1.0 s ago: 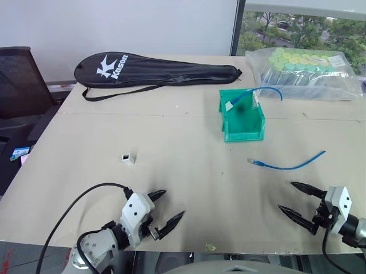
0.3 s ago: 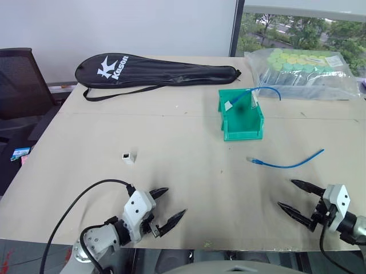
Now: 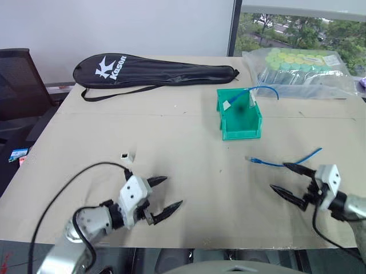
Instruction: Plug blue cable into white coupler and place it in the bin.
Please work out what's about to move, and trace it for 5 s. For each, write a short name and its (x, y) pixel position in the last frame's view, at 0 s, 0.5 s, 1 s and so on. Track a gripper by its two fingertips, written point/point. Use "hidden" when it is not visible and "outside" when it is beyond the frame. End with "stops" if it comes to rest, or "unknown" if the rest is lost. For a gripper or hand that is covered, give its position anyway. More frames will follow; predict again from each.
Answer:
blue network cable: (288, 166) (288, 166) (269, 166) (251, 166) (246, 166) (247, 164) (250, 158) (260, 152) (269, 150) (284, 141) (287, 135)
left gripper: (168, 178)/(183, 200) (176, 158)/(180, 190) (177, 159)/(181, 190) (185, 158)/(189, 186) (205, 154)/(210, 176) (214, 158)/(215, 172) (222, 165)/(223, 169) (237, 162)/(237, 166) (241, 162)/(241, 164) (229, 155)/(236, 170) (152, 130)/(170, 137)
right gripper: (283, 164)/(269, 185) (254, 152)/(249, 166) (233, 165)/(233, 171) (228, 148)/(225, 167) (258, 172)/(249, 194) (265, 171)/(251, 191) (260, 174)/(248, 192) (241, 150)/(235, 158) (242, 152)/(239, 155) (252, 142)/(248, 144) (253, 136)/(250, 138)

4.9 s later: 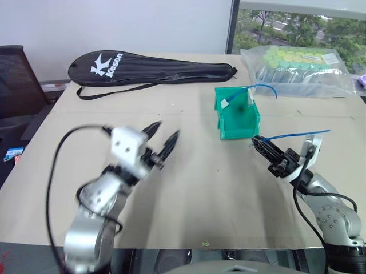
blue network cable: (289, 135) (280, 132) (281, 134) (280, 131) (265, 127) (255, 127) (249, 129) (244, 130) (242, 131) (251, 113) (254, 70)
white coupler: hidden (125, 156) (127, 157) (151, 149) (194, 156) (220, 162) (218, 169) (218, 170) (217, 170) (219, 155) (223, 112)
left gripper: (161, 121)/(179, 130) (117, 166)/(136, 163) (122, 157)/(134, 155) (148, 146)/(158, 146) (194, 152)/(200, 159) (223, 158)/(226, 167) (222, 165)/(225, 174) (222, 166)/(225, 174) (218, 166)/(221, 176) (206, 157)/(209, 170) (189, 120)/(200, 129)
right gripper: (255, 136)/(252, 139) (246, 134)/(243, 138) (247, 135)/(243, 138) (242, 136)/(239, 140) (227, 141)/(225, 147) (218, 148)/(217, 154) (217, 158)/(216, 165) (217, 161)/(217, 168) (215, 160)/(215, 167) (216, 142)/(215, 147) (228, 95)/(224, 101)

